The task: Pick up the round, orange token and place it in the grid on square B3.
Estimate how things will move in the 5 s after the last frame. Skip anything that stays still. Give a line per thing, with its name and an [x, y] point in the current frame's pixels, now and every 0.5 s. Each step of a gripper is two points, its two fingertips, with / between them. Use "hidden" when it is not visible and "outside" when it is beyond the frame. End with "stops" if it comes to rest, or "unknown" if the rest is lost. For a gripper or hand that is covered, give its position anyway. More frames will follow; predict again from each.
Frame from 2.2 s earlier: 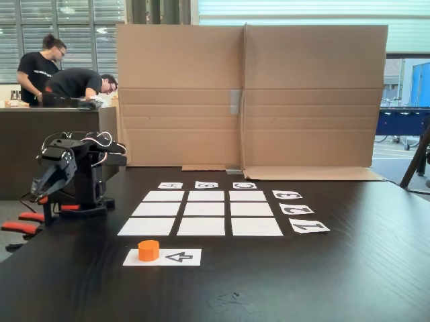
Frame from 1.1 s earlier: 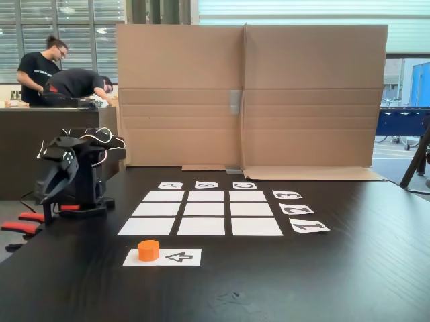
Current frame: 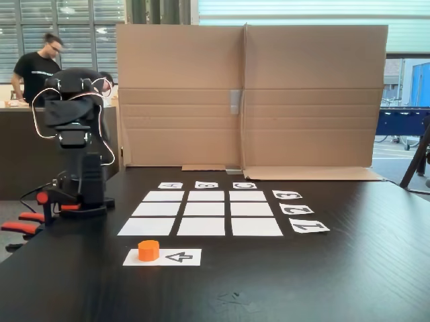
round orange token: [148, 251] [148, 251] [148, 251] [148, 251] [148, 251] [148, 251] [148, 251] [148, 249] [153, 231] [179, 170] [204, 149]
gripper: [77, 195]/[77, 196] [91, 197]/[100, 203] [108, 201]/[139, 208] [120, 214]/[163, 224] [127, 224]/[179, 234] [136, 231]/[189, 242] [138, 238]/[189, 249] [142, 247]/[152, 249] [144, 229]/[154, 229] [170, 176]/[180, 173] [196, 154]/[204, 149]

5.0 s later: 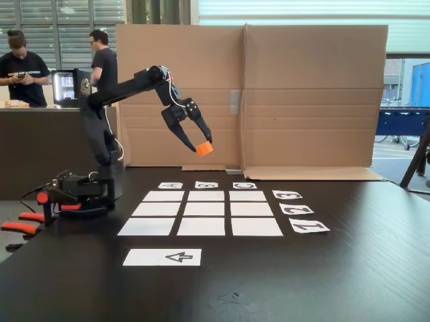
round orange token: [204, 149] [204, 165] [204, 182] [203, 190] stops
gripper: [196, 154]/[204, 149] [192, 159]/[199, 156] [195, 183]/[202, 181] [196, 190]/[203, 189] [195, 190]/[217, 186] [195, 171]/[220, 152] [177, 161]/[190, 132] [77, 200]/[77, 200] [52, 201]/[52, 200] stops

